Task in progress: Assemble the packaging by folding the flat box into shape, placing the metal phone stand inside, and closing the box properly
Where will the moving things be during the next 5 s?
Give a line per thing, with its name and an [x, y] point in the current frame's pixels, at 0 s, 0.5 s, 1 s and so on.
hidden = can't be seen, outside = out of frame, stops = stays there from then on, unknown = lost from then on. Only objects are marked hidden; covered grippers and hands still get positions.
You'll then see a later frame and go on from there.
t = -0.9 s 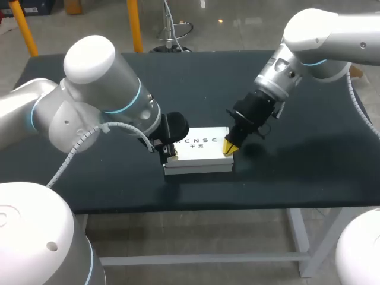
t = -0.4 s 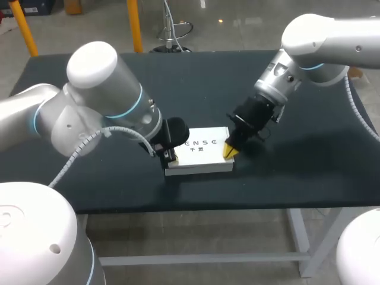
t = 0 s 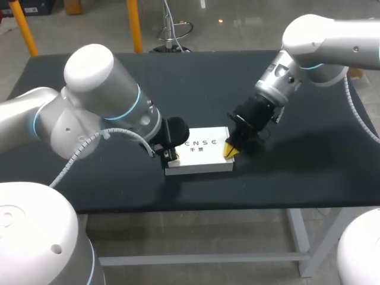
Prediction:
robot's left gripper: [174, 157] [173, 159] [175, 157] [178, 152] [176, 149] [185, 157] [189, 169] [195, 170] [201, 187] [202, 186] [201, 178]
robot's right gripper: [229, 155] [230, 155] [230, 153] [245, 135] [252, 134] [272, 125] [285, 122] [292, 121] [294, 123] stops

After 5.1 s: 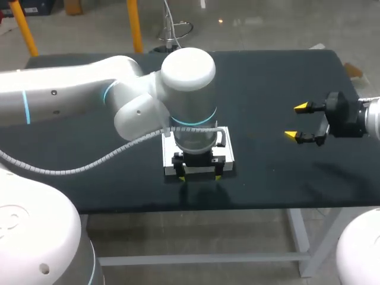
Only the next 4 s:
white cardboard box: [198, 151] [197, 145] [194, 133] [191, 118] [189, 103] [184, 89] [180, 78] [179, 71] [179, 70]
robot's left gripper: [199, 176] [198, 166] [195, 153] [194, 135] [191, 118] [186, 102] [182, 90] [180, 82] [185, 83]

